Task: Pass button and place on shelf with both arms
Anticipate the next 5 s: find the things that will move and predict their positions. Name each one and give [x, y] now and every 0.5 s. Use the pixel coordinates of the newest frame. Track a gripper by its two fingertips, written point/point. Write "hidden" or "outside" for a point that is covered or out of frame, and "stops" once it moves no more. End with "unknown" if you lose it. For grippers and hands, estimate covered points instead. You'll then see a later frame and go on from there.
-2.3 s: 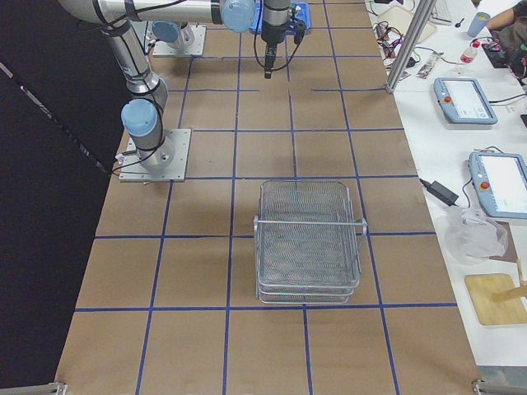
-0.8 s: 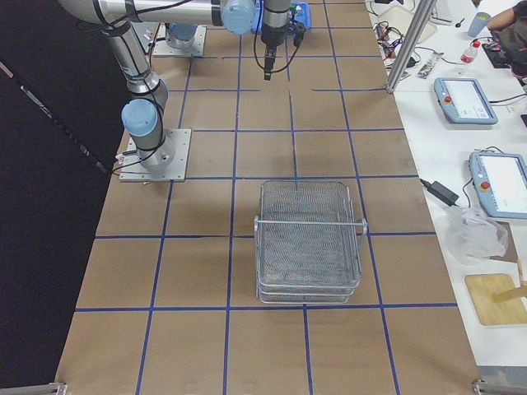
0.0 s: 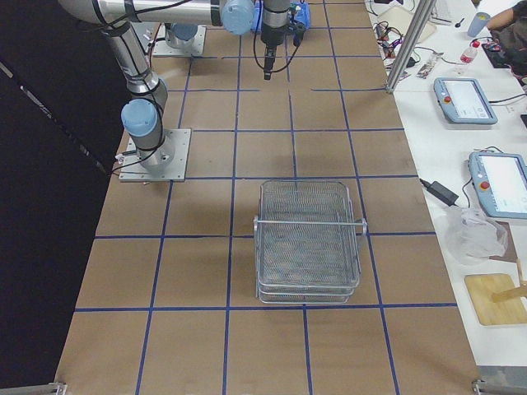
robot's left gripper: [280, 11]/[281, 19] [278, 14]/[278, 21] [279, 16]/[279, 19] [285, 11]/[285, 14] [290, 9]/[290, 8] [295, 8]/[296, 2] [284, 3]/outside [277, 3]/outside stops
robot's right gripper: [270, 63]/[267, 79] [274, 56]/[266, 72] [282, 33]/[266, 49] [294, 25]/[273, 38] [298, 27]/[276, 38] [302, 20]/[278, 28] [304, 17]/[279, 22] [299, 8]/[274, 14] [291, 11]/[266, 14] [292, 9]/[267, 10] [291, 3]/[266, 5]

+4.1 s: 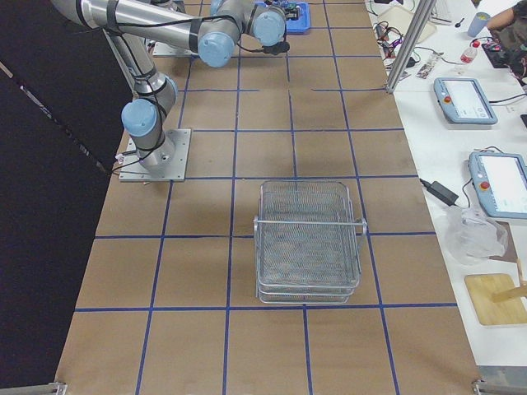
red and blue push button: hidden hidden hidden hidden hidden hidden hidden hidden hidden [310, 59] [308, 102]
robot's left gripper: [276, 0]/outside [276, 1]/outside [276, 2]/outside [276, 1]/outside [275, 1]/outside outside [273, 1]/outside [272, 9]/outside [278, 9]/[289, 3] outside/[284, 5] outside
robot's right gripper: [291, 12]/[266, 14] [292, 6]/[267, 7] [291, 3]/[266, 5] [289, 4]/[264, 5] [285, 3]/[269, 3] [282, 2]/[272, 2] [282, 2]/[272, 2] [287, 7]/[277, 8] [303, 36]/[293, 41] [307, 80]/[300, 88] [306, 124]/[302, 133]

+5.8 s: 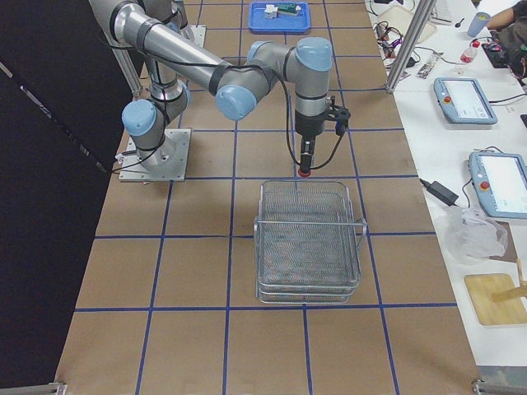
red and blue push button: [305, 170] [307, 183] [308, 193] [308, 197] stops
robot's right gripper: [307, 164]/[306, 172] [310, 181]/[309, 189] [311, 188]/[309, 196] [310, 192]/[309, 200] [310, 188]/[308, 202] [302, 164]/[298, 184] [294, 111]/[292, 132] [285, 73]/[286, 91] [267, 66]/[267, 83] [264, 63]/[264, 79] [264, 62]/[264, 78]

